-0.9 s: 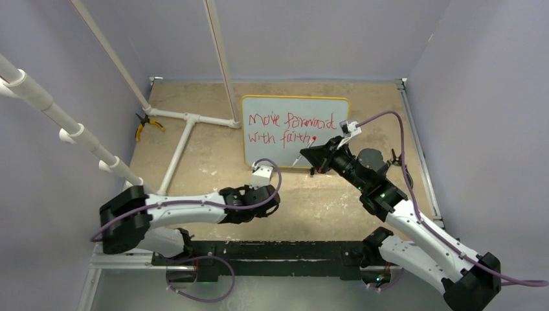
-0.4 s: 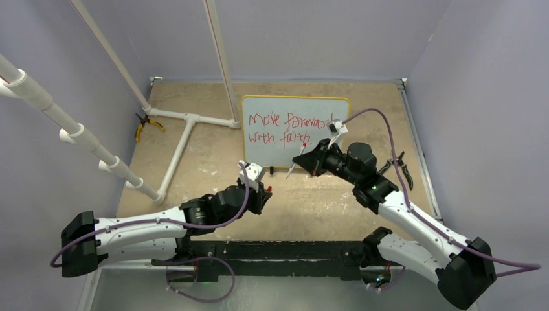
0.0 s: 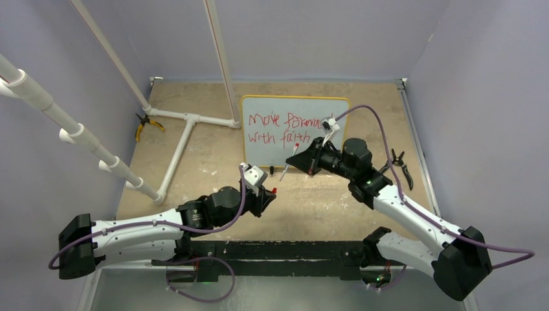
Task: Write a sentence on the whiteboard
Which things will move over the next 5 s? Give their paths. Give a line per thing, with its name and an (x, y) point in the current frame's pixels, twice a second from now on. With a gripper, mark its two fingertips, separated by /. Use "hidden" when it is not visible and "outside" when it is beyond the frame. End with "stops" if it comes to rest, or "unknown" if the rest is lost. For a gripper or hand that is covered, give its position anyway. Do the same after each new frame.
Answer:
white marker pen: (288, 163) (286, 167) (285, 168) (284, 169) (285, 168) (283, 169) (281, 174) (281, 178) stops
robot's right gripper: (287, 159)/(288, 159) (285, 161)/(285, 161) (284, 164)/(284, 164) (283, 165)/(283, 165) (282, 166)/(282, 166) (280, 170)/(280, 169) (279, 175)/(279, 175) (279, 174)/(279, 174) (277, 176)/(278, 176) (277, 179)/(278, 179) (278, 181)/(278, 181)

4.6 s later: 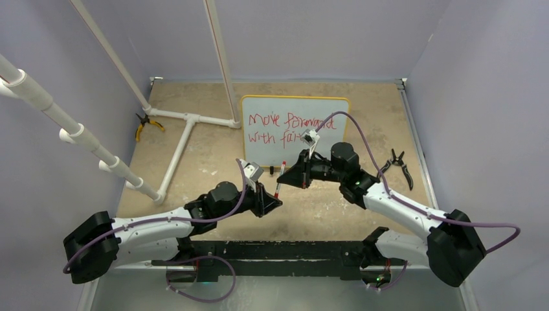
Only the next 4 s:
white marker pen: (280, 179) (278, 182) (277, 185) (276, 188) (274, 188) (275, 187) (271, 187) (262, 188) (261, 190)
red marker cap: (276, 198) (275, 200) (274, 202) (273, 205) (270, 205) (270, 204) (269, 204) (263, 205) (263, 207)
robot's left gripper: (280, 199)/(281, 201) (280, 201)/(282, 202) (279, 202)/(280, 204) (277, 206)/(278, 208) (274, 206)/(275, 208) (272, 204)/(273, 206) (253, 165)/(267, 171) (213, 139)/(230, 138) (195, 135)/(216, 134)
robot's right gripper: (277, 179)/(277, 179) (278, 182)/(278, 182) (276, 185)/(276, 185) (274, 189)/(274, 189) (271, 191)/(271, 191) (270, 188)/(270, 188) (284, 180)/(285, 180) (259, 180)/(264, 178) (265, 155)/(284, 146)

